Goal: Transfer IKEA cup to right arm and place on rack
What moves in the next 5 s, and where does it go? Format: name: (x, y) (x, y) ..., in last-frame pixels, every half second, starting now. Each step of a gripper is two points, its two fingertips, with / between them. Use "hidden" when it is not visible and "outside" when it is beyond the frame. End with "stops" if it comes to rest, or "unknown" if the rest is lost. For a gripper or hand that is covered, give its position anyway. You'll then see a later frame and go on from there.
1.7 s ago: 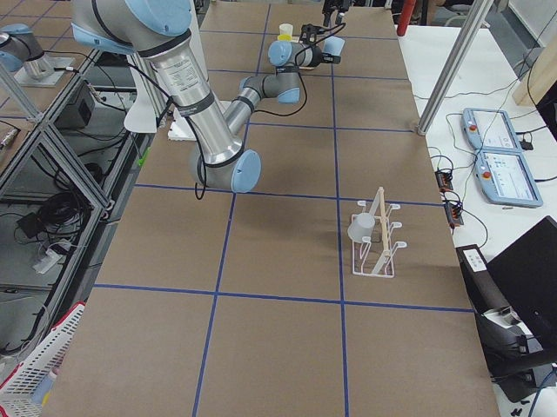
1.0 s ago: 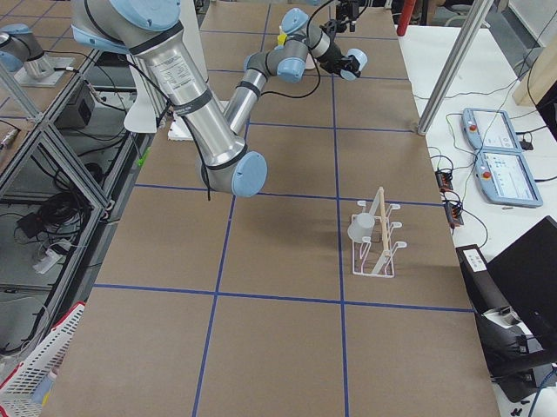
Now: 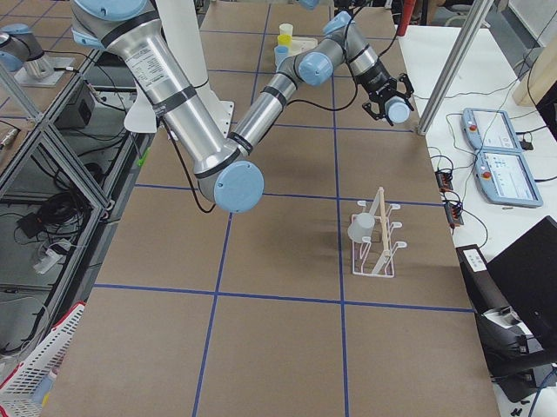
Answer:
light blue cup: (397, 110) (407, 147) (416, 184) (418, 207) (414, 213) (412, 214) (410, 216) (408, 217) (405, 220) (397, 230) (394, 234)
robot's right gripper: (392, 124)/(410, 111) (415, 155)/(431, 142) (423, 196)/(437, 184) (422, 213)/(434, 202) (419, 220)/(431, 209) (417, 221)/(429, 210) (414, 220)/(426, 210) (413, 222)/(425, 211) (411, 223)/(423, 212) (407, 224)/(422, 211) (406, 219)/(423, 204)

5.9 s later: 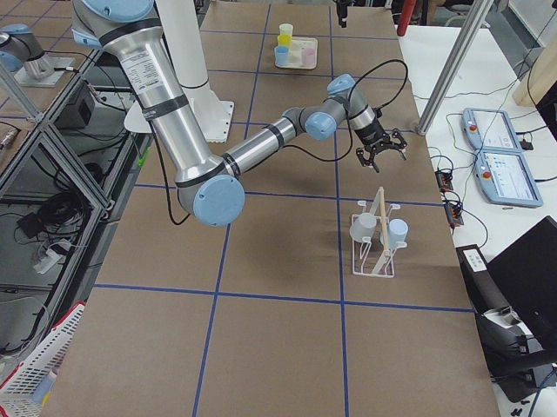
pink cup: (309, 57) hidden hidden hidden hidden hidden hidden (328, 38) (328, 41) (329, 43) (328, 46)
robot's left gripper: (342, 25)/(345, 28) (333, 18)/(332, 25) (320, 29)/(319, 38) (315, 38)/(313, 47) (311, 45)/(310, 52) (307, 51)/(307, 51) (315, 40)/(315, 40) (328, 33)/(328, 33) (332, 30)/(333, 30) (328, 38)/(329, 38) (324, 43)/(325, 43)
robot's right gripper: (379, 171)/(404, 160) (357, 133)/(377, 138) (342, 110)/(357, 120) (333, 104)/(347, 114) (330, 104)/(344, 114) (329, 103)/(344, 113) (334, 99)/(349, 107) (334, 86)/(349, 93) (329, 79)/(345, 85) (319, 70)/(335, 75) (318, 63)/(335, 65)

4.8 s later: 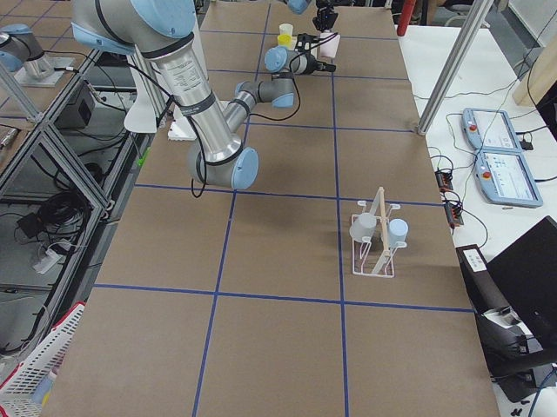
pink cup: (329, 45) (327, 47) (326, 49) (326, 50) (327, 55) (329, 62) (338, 81) (348, 103) (359, 125) (364, 149) (365, 166)
robot's right gripper: (318, 65)/(334, 68) (319, 61)/(335, 63) (320, 60)/(335, 61) (322, 60)/(335, 60) (322, 62)/(334, 62) (325, 71)/(337, 71) (334, 85)/(347, 84) (346, 109)/(361, 101) (360, 136)/(375, 124) (370, 156)/(381, 144) (369, 179)/(381, 169)

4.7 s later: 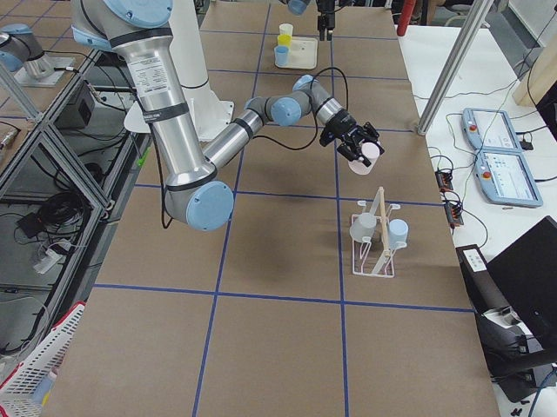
pink cup: (365, 158) (366, 172) (367, 186) (368, 192) (369, 196) (367, 199) (364, 202) (362, 205) (360, 207) stops
robot's left gripper: (323, 41)/(330, 41) (323, 42)/(330, 41) (323, 42)/(329, 41) (323, 42)/(330, 41) (323, 42)/(330, 41) (323, 42)/(329, 42) (323, 42)/(329, 42) (323, 42)/(329, 42) (323, 42)/(329, 42) (324, 40)/(331, 39) (328, 31)/(332, 31)
robot's right gripper: (370, 165)/(382, 154) (369, 184)/(381, 174) (372, 195)/(384, 184) (375, 200)/(386, 189) (375, 203)/(386, 193) (372, 207)/(383, 196) (368, 211)/(380, 200) (363, 213)/(379, 198) (363, 201)/(380, 185) (362, 178)/(380, 159) (348, 163)/(369, 149)

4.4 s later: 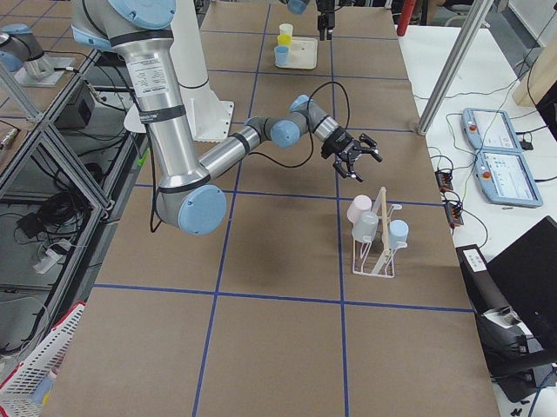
cream white cup: (285, 32) (285, 32) (285, 32) (285, 32) (285, 32) (286, 32) (286, 33) (287, 33) (296, 28) (311, 20) (327, 11)
robot's left gripper: (324, 41)/(330, 40) (328, 32)/(332, 32) (322, 24)/(322, 28) (306, 8)/(304, 16) (292, 8)/(289, 16) (290, 13)/(288, 20) (290, 18)/(288, 25) (290, 25)/(289, 27) (290, 26)/(290, 26) (301, 15)/(301, 15) (326, 2)/(326, 2)
robot's right gripper: (363, 181)/(380, 162) (350, 167)/(371, 151) (338, 137)/(358, 135) (328, 111)/(342, 119) (320, 106)/(334, 116) (320, 106)/(333, 116) (320, 106)/(333, 117) (320, 106)/(333, 116) (319, 106)/(332, 116) (317, 101)/(331, 111) (321, 94)/(336, 104)

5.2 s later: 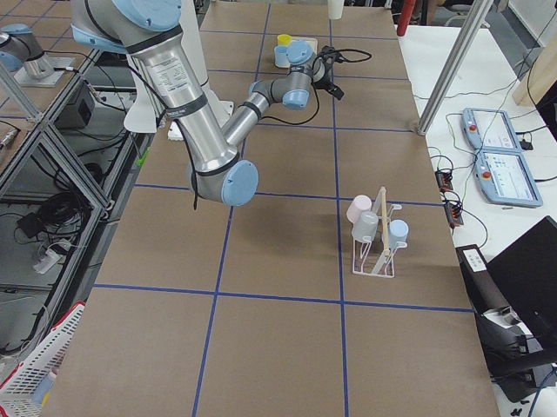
cream white cup: (335, 7) (333, 16) (331, 26) (327, 37) (323, 47) (321, 50) (319, 51) (317, 53) (325, 59) (335, 66) (346, 74)
robot's left gripper: outside (339, 2)/(340, 2) (329, 20)/(329, 20) (324, 38)/(324, 38) (321, 42)/(321, 42) (317, 45)/(317, 45) (315, 46)/(316, 46) (316, 46)/(316, 46) (314, 45)/(318, 45) (318, 39)/(328, 36) (327, 38)/(334, 38)
robot's right gripper: (324, 88)/(339, 98) (322, 78)/(338, 87) (314, 66)/(331, 73) (311, 61)/(328, 67) (309, 60)/(327, 64) (309, 58)/(327, 61) (309, 59)/(325, 60) (312, 59)/(325, 60) (312, 62)/(324, 62) (320, 69)/(332, 69) (337, 83)/(350, 80)

